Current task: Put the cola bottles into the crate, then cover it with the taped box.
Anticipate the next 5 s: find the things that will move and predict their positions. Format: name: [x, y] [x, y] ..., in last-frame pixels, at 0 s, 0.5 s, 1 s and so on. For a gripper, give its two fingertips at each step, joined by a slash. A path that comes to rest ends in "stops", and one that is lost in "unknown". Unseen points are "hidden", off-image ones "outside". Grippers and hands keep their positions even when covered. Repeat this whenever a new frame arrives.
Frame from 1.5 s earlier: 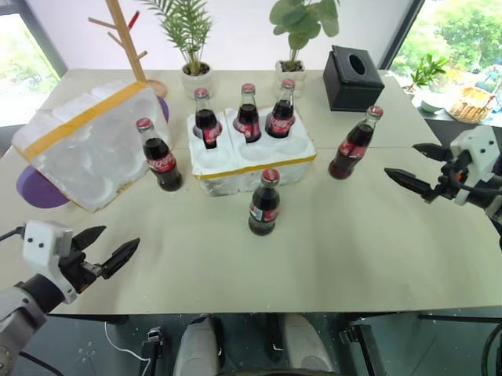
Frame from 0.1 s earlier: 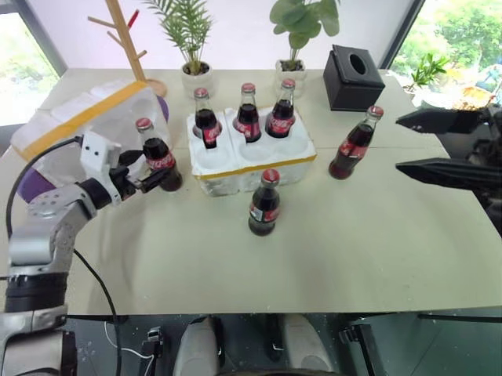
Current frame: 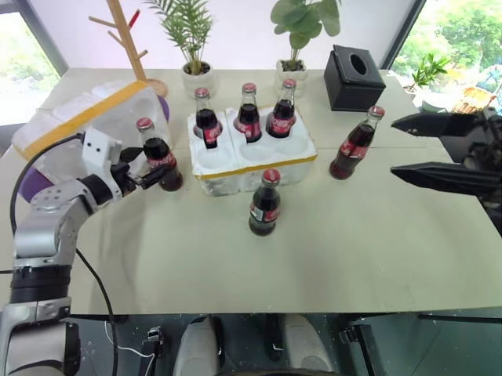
glass cola bottle: [160, 157] [164, 150] [167, 143] [185, 126] [207, 141] [213, 146] stops
glass cola bottle: [265, 204] [265, 204] [265, 204] [265, 204] [265, 204] [265, 204] [265, 204] [264, 184] [263, 134] [252, 132] [253, 139]
left gripper: [145, 148]/[170, 165] [155, 140]/[179, 158] [164, 132]/[187, 151] [184, 117]/[205, 136] [206, 132]/[225, 153] [206, 121]/[225, 150] [192, 145]/[200, 183] [200, 171]/[209, 210] [197, 160]/[211, 197] [195, 154]/[212, 189] [206, 152]/[222, 189]
right gripper: [390, 125]/[389, 169] [387, 121]/[381, 164] [383, 117]/[373, 159] [374, 122]/[361, 161] [365, 129]/[349, 165] [354, 147]/[336, 182] [300, 180]/[288, 213] [268, 174]/[254, 202] [262, 126]/[245, 147] [248, 128]/[233, 146] [308, 122]/[285, 143]

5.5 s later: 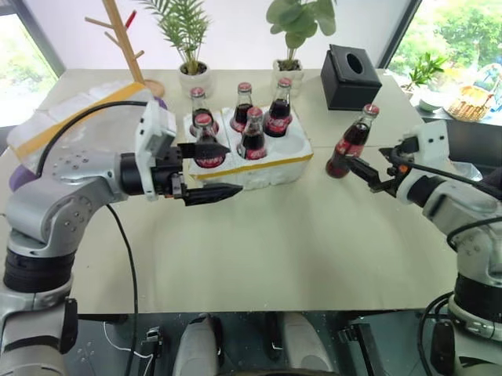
glass cola bottle: [351, 143] [351, 143] [355, 56] [299, 118] [292, 129] [280, 135] [286, 134] [288, 133] [295, 134] stops
white foam box with yellow tape: [87, 145] [87, 145] [84, 146] [84, 146] [83, 147] [81, 149] [85, 145] [90, 142] [115, 31] [239, 57] [262, 94]
left gripper: [231, 150]/[243, 188] [236, 149]/[248, 187] [227, 150]/[241, 188] [226, 150]/[241, 186] [138, 132]/[159, 169] [43, 139]/[69, 172] [28, 156]/[55, 184] [35, 173]/[50, 187] [71, 82]/[83, 96] [157, 68]/[163, 78] [180, 89]/[182, 99]
right gripper: [378, 150]/[343, 157] [355, 133]/[328, 141] [353, 43]/[325, 48] [296, 112]/[275, 125] [323, 103]/[303, 123] [349, 92]/[334, 123] [340, 89]/[335, 128] [344, 88]/[340, 129] [372, 105]/[359, 138] [394, 115]/[377, 141] [397, 115]/[377, 139]

